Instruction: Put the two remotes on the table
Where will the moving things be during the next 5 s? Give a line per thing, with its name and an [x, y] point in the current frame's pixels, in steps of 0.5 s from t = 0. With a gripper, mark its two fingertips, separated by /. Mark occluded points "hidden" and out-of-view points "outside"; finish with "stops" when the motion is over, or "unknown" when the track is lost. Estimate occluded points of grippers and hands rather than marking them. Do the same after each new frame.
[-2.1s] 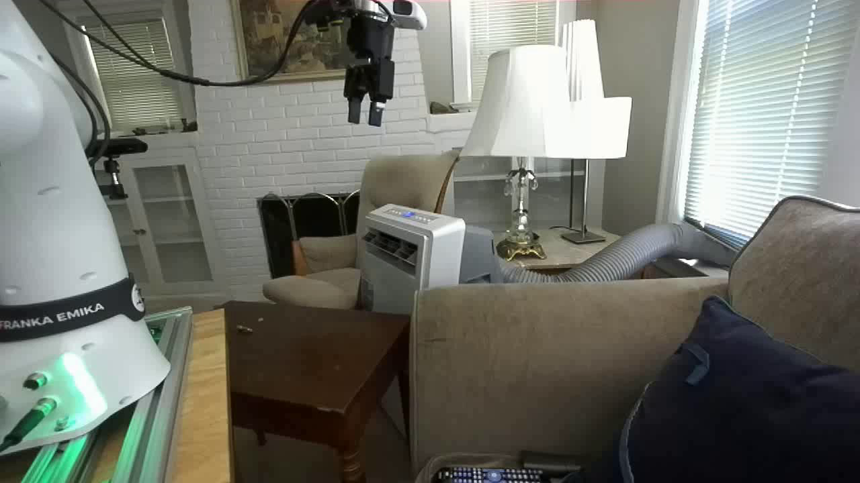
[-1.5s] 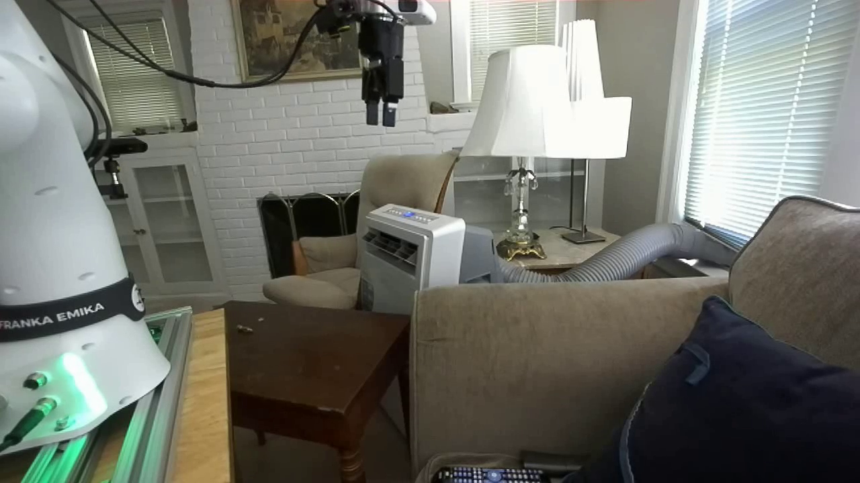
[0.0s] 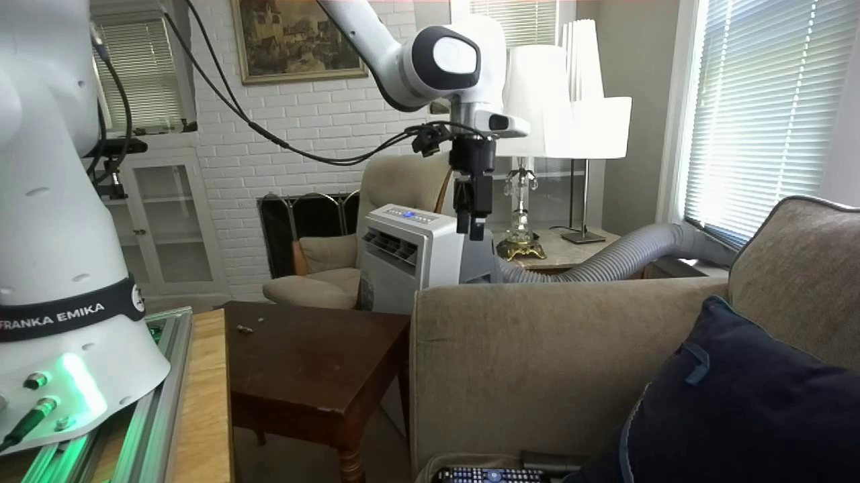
gripper: [478, 241]/[465, 235] [499, 287]/[484, 272] [509, 320]/[497, 300] [510, 320]/[498, 301] [502, 383]/[492, 363] [515, 438]/[501, 410] [523, 466]/[508, 432] [519, 469]/[505, 435] [514, 473]/[501, 439] [509, 474]/[496, 441] outside/[496, 454]

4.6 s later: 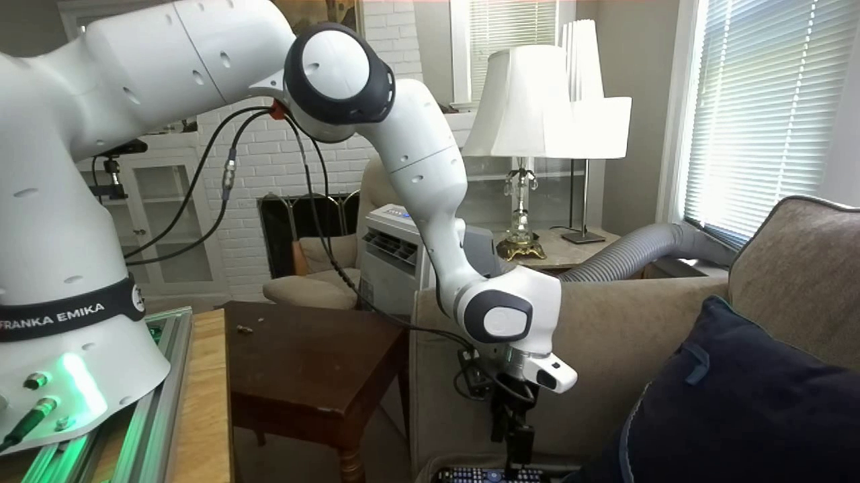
black remote control: [492, 476] [492, 476] [492, 476] [491, 475] [489, 473] [486, 466] [477, 443] [468, 423] [455, 426] [441, 429] [446, 439]
gripper: [511, 476]/[498, 443] outside/[496, 455] outside/[499, 455] outside/[500, 458] outside/[502, 468] outside/[499, 464] [503, 456]/[491, 435] [498, 433]/[484, 414] [495, 437]/[482, 418] [474, 440]/[458, 422] [464, 424]/[446, 409]

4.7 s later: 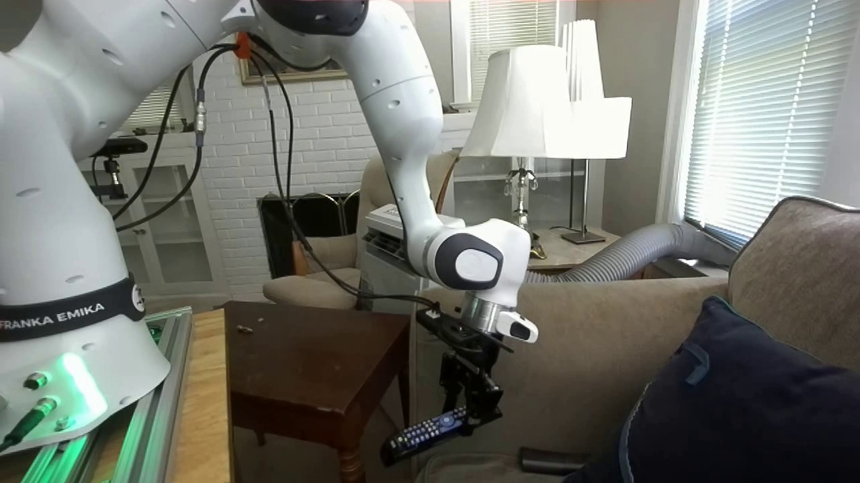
black remote control: [435, 431] [455, 447] [476, 463] [489, 474] [489, 474] [489, 474] [489, 474] [488, 467] [487, 458] [470, 445] [436, 427]
gripper: [467, 435]/[450, 418] [462, 413]/[442, 401] [448, 388]/[427, 380] [468, 380]/[440, 369] [492, 411]/[462, 393] [515, 455]/[486, 433] outside/[489, 462] outside/[500, 478] [516, 472]/[505, 462] [505, 450]/[491, 442] [465, 429]/[450, 423]

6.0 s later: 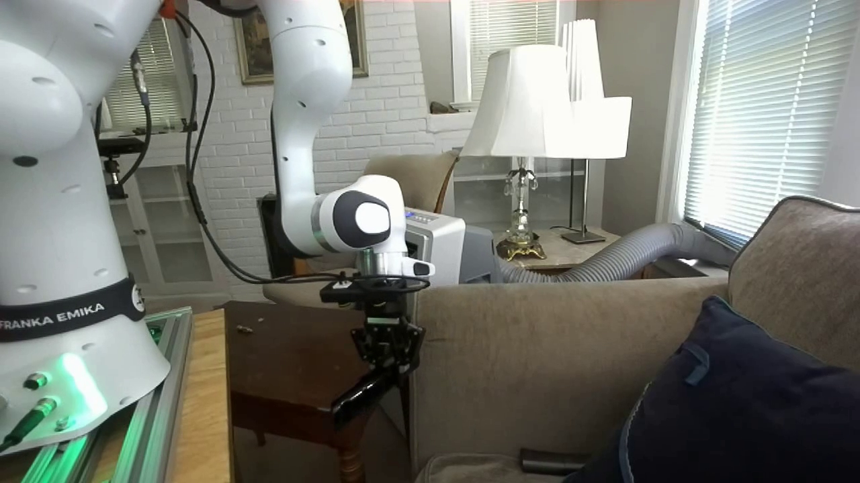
black remote control: [370, 388] [351, 378] [328, 369] [314, 362] [316, 359] [321, 356] [327, 353] [332, 358] stops
gripper: [401, 385]/[385, 384] [378, 368]/[362, 369] [354, 360]/[338, 360] [335, 353]/[320, 353] [328, 341]/[314, 340] [336, 337]/[323, 336] [343, 339]/[328, 338] [348, 338]/[324, 337] [356, 336]/[324, 334] [363, 340]/[332, 335] [418, 351]/[391, 337]

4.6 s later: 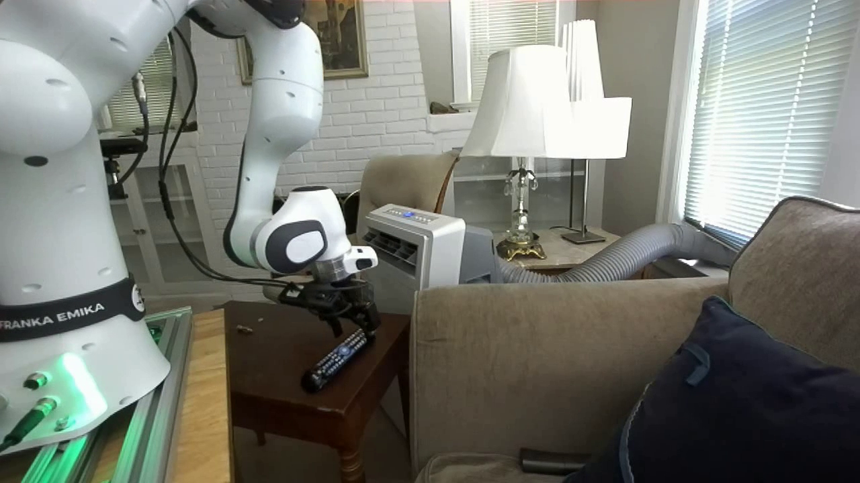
silver remote control: hidden hidden hidden hidden hidden hidden hidden [523, 482] [524, 463] [486, 439] [429, 419]
gripper: [369, 341]/[339, 335] [431, 355]/[406, 339] [479, 386]/[460, 362] [498, 441]/[486, 411] outside/[504, 466] outside outside outside outside/[529, 469] [514, 444]/[491, 434] [452, 424]/[428, 416]

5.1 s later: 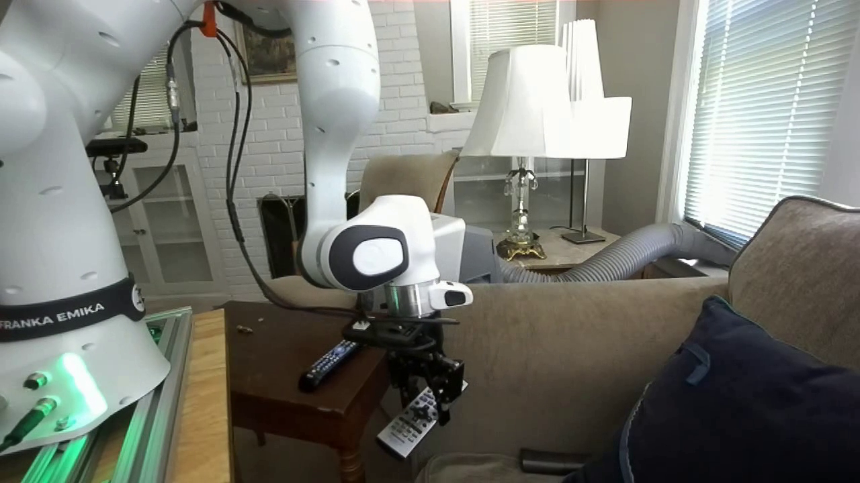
silver remote control: [422, 416] [389, 378] [356, 353] [334, 347] [312, 341] [294, 334] [292, 329] [301, 329] [305, 337] [309, 345] [312, 350]
gripper: [446, 421]/[422, 413] [416, 381]/[392, 378] [376, 355]/[354, 353] [350, 342]/[328, 341] [331, 340]/[309, 338] [309, 340]/[291, 335] [306, 333]/[290, 326] [318, 331]/[298, 323] [326, 332]/[301, 321] [338, 336]/[312, 323] [374, 331]/[347, 317]

